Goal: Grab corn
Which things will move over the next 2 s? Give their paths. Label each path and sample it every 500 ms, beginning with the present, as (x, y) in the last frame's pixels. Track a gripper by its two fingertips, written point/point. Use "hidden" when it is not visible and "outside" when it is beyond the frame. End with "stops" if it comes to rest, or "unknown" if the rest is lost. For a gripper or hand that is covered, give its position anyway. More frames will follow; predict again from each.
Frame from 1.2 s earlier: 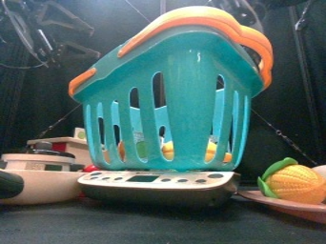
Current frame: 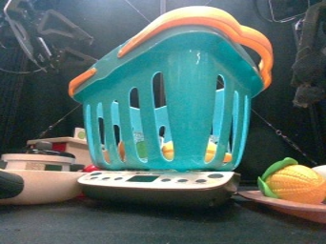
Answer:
robot's right gripper: (305, 66)/(306, 98) (304, 119)/(306, 135) (289, 152)/(297, 154) (278, 173)/(290, 171) (285, 182)/(295, 178)

